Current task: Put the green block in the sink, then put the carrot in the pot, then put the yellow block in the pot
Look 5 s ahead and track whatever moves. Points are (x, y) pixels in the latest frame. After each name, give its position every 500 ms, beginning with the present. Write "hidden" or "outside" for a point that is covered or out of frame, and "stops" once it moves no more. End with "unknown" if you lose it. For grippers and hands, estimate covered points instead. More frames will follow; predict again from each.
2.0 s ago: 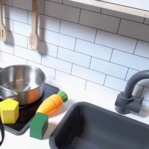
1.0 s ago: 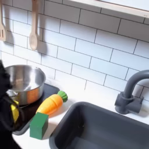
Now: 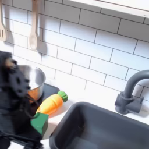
green block: (39, 126) (39, 126) (39, 126) (39, 126) (39, 126) (39, 125) (38, 124) (42, 119) (56, 122) (70, 124) (76, 132)
gripper: outside (30, 147) (27, 136) (32, 136) (38, 132) (42, 126) (42, 125) (48, 114) (70, 108) (79, 117) (78, 131)

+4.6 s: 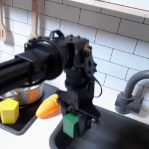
green block: (73, 125) (77, 133) (80, 140) (81, 144) (83, 148) (85, 148) (87, 147) stops
orange toy carrot: (51, 105) (51, 105) (51, 105) (51, 105) (51, 105) (51, 105) (51, 105) (51, 105) (52, 103) (52, 98) (61, 107)
gripper: (78, 121) (79, 133) (85, 137) outside outside outside (81, 142) (69, 123) (63, 107) (54, 102) (54, 87)

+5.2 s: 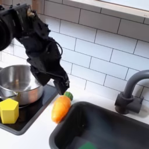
orange toy carrot: (62, 107) (62, 107) (61, 107) (60, 107) (59, 107) (51, 95) (34, 82) (19, 74) (19, 77) (7, 73) (21, 81)
gripper: (53, 84) (50, 93) (61, 99) (61, 106) (60, 107) (55, 95) (36, 73) (20, 73) (21, 75) (8, 68) (5, 71)

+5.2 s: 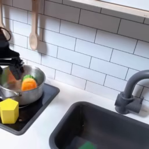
orange toy carrot: (29, 85) (16, 84) (21, 85) (21, 85) (19, 85) (21, 85) (20, 85) stops
yellow pentagonal block: (9, 111) (9, 111) (9, 111) (9, 111) (10, 112) (10, 113) (9, 114) (16, 105) (10, 78) (9, 75) (19, 80)
gripper: (8, 71) (8, 79) (1, 98) (6, 114) (10, 116) (12, 114) (12, 112) (20, 107) (14, 78) (12, 72) (22, 78)

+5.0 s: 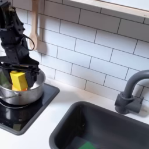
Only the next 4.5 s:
orange toy carrot: (20, 85) (17, 84) (16, 83) stops
yellow pentagonal block: (19, 80) (25, 85) (29, 89) stops
gripper: (22, 78) (24, 77) (18, 65) outside outside outside outside outside outside outside

